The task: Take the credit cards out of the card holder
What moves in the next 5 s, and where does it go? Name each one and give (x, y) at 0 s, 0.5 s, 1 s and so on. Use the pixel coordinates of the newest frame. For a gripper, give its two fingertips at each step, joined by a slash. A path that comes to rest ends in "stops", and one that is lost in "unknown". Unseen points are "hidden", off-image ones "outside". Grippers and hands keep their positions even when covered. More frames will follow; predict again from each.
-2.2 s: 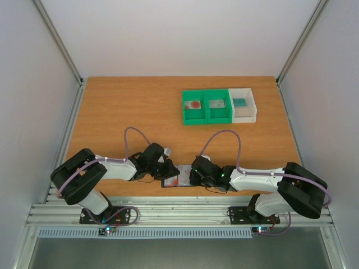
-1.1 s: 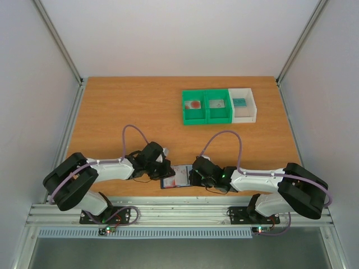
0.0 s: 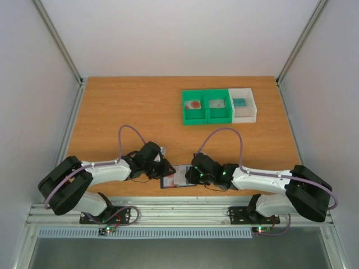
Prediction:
robot's left gripper: (171, 173)/(175, 172) (172, 173)/(177, 171) (175, 172)/(175, 172) (171, 172)/(175, 171) (174, 171)/(178, 170) (176, 171)/(176, 171) (173, 170)/(173, 170) (173, 172)/(175, 171) (174, 171)/(174, 171) (169, 170)/(169, 170) (176, 167)/(176, 167)
robot's right gripper: (185, 175)/(187, 174) (184, 177)/(186, 177) (184, 177)/(186, 177) (184, 177)/(185, 177) (184, 177)/(185, 177) (184, 177)/(185, 177) (184, 177)/(186, 177) (184, 177)/(185, 177) (184, 177)/(185, 177) (184, 173)/(187, 172) (191, 172)/(193, 168)

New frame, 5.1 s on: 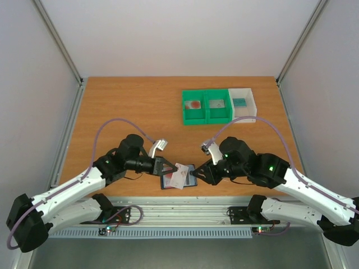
white patterned credit card: (179, 176) (180, 182) (180, 184) (180, 183) (186, 166) (201, 131) (214, 107) (215, 102) stops
robot's left gripper: (177, 169)/(177, 169) (180, 175)/(180, 175) (181, 178)/(181, 178) (177, 176)/(179, 179) (161, 161)/(174, 169) (152, 159)/(169, 166) (151, 159)/(168, 165) stops
robot's right gripper: (193, 174)/(195, 170) (190, 181)/(193, 174) (188, 181)/(190, 176) (187, 180)/(187, 180) (189, 163)/(189, 163) (205, 127)/(205, 127) (218, 102)/(218, 102) (219, 97)/(219, 97) (215, 96)/(215, 96) (215, 99)/(215, 99) (214, 100)/(216, 100)

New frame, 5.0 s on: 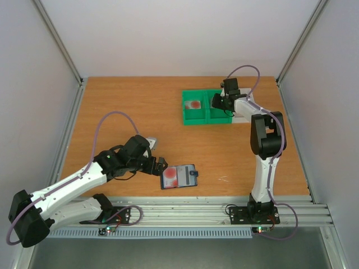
robot's left gripper: (149, 160)/(167, 166) (149, 160)/(167, 166) (149, 160)/(167, 166) (149, 162)/(167, 166) (152, 168)/(168, 170) (159, 170)/(171, 170) (161, 173)/(172, 173) (161, 174)/(171, 174) stops
robot's right gripper: (214, 100)/(216, 100) (215, 99)/(217, 99) (215, 98)/(220, 98) (215, 100)/(221, 100) (212, 109)/(219, 109) (200, 143)/(206, 141) (182, 172)/(188, 169) (180, 177)/(187, 174) stops

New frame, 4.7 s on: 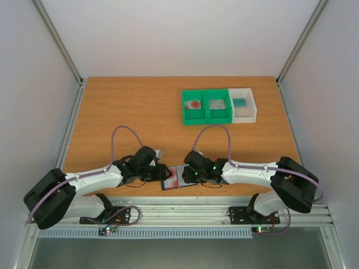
white patterned credit card: (184, 175) (183, 175) (181, 176) (179, 175) (174, 176) (168, 176) stops
robot's left gripper: (163, 175)/(172, 175) (163, 176)/(172, 175) (165, 176)/(172, 175) (167, 176)/(172, 175) (158, 171)/(164, 170) (154, 170)/(161, 168) (162, 172)/(163, 172) (162, 176)/(163, 176) stops
robot's right gripper: (182, 176)/(190, 173) (180, 176)/(188, 173) (178, 176)/(185, 172) (173, 175)/(179, 171) (169, 177)/(175, 173) (164, 177)/(170, 173) (171, 174)/(176, 172) (171, 175)/(176, 173) (170, 175)/(175, 173) (173, 175)/(174, 174) (175, 173)/(175, 173)

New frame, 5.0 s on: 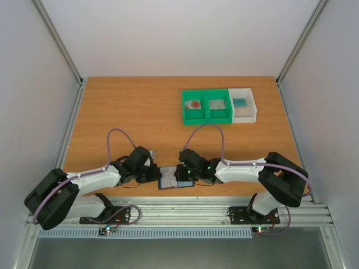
white patterned credit card: (169, 177) (174, 176) (178, 174) (177, 167) (174, 161) (172, 161) (173, 170) (171, 178) (170, 181) stops
robot's left gripper: (160, 176)/(161, 176) (158, 176)/(159, 176) (157, 176)/(160, 175) (155, 169)/(167, 166) (165, 163)/(169, 161) (168, 160)/(168, 160) (169, 167)/(169, 167) (169, 175)/(169, 175) (168, 178)/(168, 178) stops
robot's right gripper: (175, 173)/(175, 173) (178, 172)/(178, 172) (181, 171)/(181, 171) (182, 165)/(182, 165) (178, 159)/(178, 159) (177, 161)/(177, 161) (189, 167)/(193, 161) (184, 177)/(187, 170) (180, 180)/(183, 173) (179, 179)/(181, 174) (179, 178)/(179, 178)

